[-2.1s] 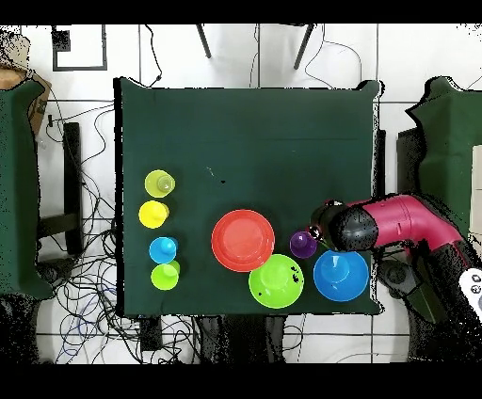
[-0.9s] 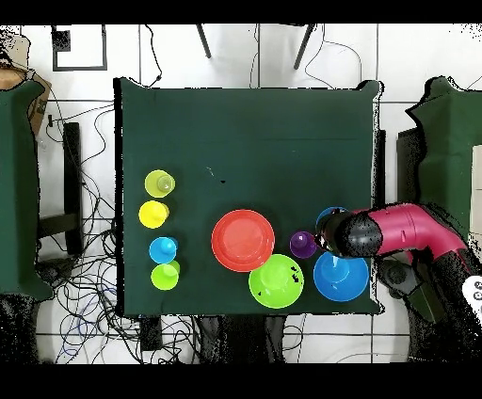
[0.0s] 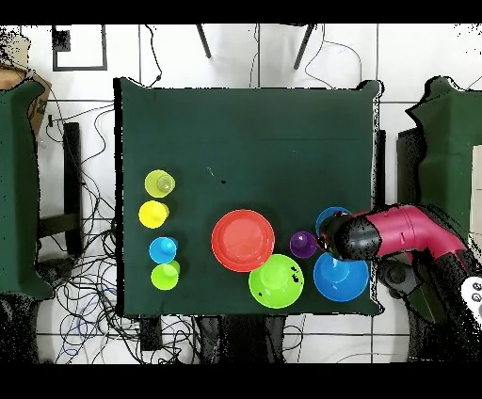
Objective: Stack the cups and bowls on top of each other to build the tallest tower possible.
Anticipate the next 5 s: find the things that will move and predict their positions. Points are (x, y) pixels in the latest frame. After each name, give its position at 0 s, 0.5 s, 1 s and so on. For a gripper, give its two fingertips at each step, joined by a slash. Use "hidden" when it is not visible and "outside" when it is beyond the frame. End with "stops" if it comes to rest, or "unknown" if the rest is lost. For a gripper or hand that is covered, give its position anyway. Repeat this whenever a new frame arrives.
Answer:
robot gripper: (327, 240)/(322, 222) (328, 244)/(326, 225) (324, 248)/(331, 231) (315, 255)/(328, 242) (310, 258)/(326, 248) (308, 257)/(326, 251) (307, 255)/(326, 252) (304, 255)/(323, 251) (302, 257)/(320, 252) stops

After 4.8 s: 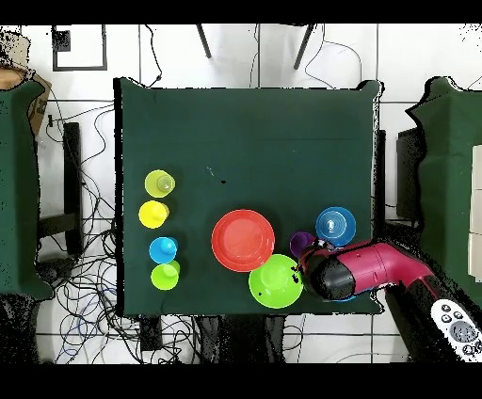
robot gripper: (301, 259)/(319, 253) (299, 259)/(316, 252) (298, 257)/(316, 251) (297, 257)/(315, 250) (295, 256)/(312, 249) (294, 254)/(311, 248) (291, 253)/(309, 246) (289, 250)/(307, 243) (294, 248)/(312, 241) stops

